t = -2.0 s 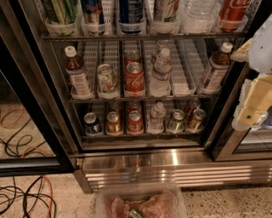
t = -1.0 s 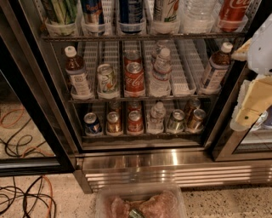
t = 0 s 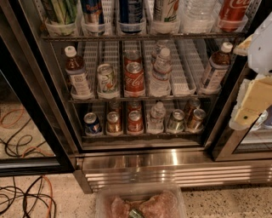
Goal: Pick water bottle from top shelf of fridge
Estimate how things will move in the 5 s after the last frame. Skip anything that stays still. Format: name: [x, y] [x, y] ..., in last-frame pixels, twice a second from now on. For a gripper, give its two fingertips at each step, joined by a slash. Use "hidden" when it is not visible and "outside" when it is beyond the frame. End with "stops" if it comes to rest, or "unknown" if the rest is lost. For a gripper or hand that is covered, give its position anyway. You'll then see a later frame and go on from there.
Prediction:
robot gripper: [234, 126]/[234, 51] [235, 122]/[236, 42] [234, 112]/[240, 24] [234, 97]/[244, 2] [234, 89]/[244, 0] [227, 81]/[242, 0] stops

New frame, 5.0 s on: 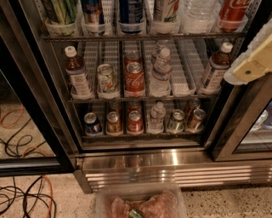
robot gripper: [227, 79]/[242, 0] [227, 79]/[242, 0] [227, 79]/[242, 0] [219, 46]/[234, 0] [209, 30]/[221, 0] [206, 32]/[213, 0] [203, 30]/[208, 0] [200, 17]/[205, 0] [203, 12]/[207, 0] [206, 9]/[208, 0] [201, 8]/[204, 0]

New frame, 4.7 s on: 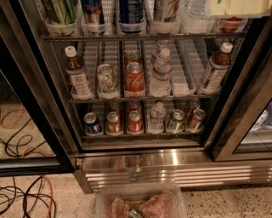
robot gripper: [206, 9]/[208, 0] [199, 8]/[202, 0] [203, 8]/[206, 0] [212, 9]/[214, 0] [218, 9]/[219, 0] [219, 9]/[219, 0] [219, 9]/[220, 0] [228, 9]/[226, 0] [229, 9]/[227, 0] [228, 9]/[226, 0] [225, 9]/[224, 0]

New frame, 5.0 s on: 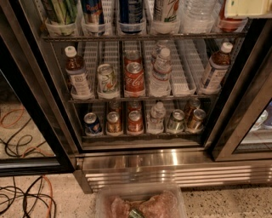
robot gripper: [225, 9]/[224, 0] [225, 9]/[224, 0] [224, 9]/[223, 0] [212, 9]/[214, 0] [203, 8]/[205, 0] [197, 7]/[200, 0] [197, 7]/[200, 0] [200, 8]/[203, 0] [210, 9]/[212, 0] [220, 9]/[220, 0] [228, 9]/[226, 0]

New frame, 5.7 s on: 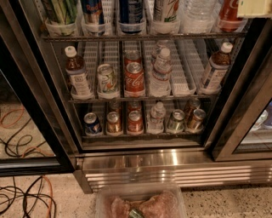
robot gripper: [238, 9]/[234, 0] [237, 9]/[233, 0] [237, 9]/[233, 0] [237, 9]/[233, 0] [237, 9]/[233, 0] [232, 10]/[227, 0] [231, 9]/[223, 0] [214, 10]/[210, 0] [200, 10]/[200, 0] [189, 11]/[192, 0] [181, 14]/[186, 0]

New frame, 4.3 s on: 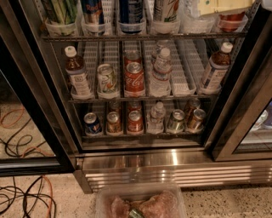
robot gripper: [192, 10]/[193, 0] [184, 13]/[188, 0] [176, 17]/[182, 0] [173, 19]/[179, 0] [176, 20]/[181, 0] [180, 21]/[182, 0] [175, 20]/[180, 0] [167, 18]/[172, 0] [164, 17]/[168, 2] [165, 17]/[168, 5] [165, 17]/[168, 9]

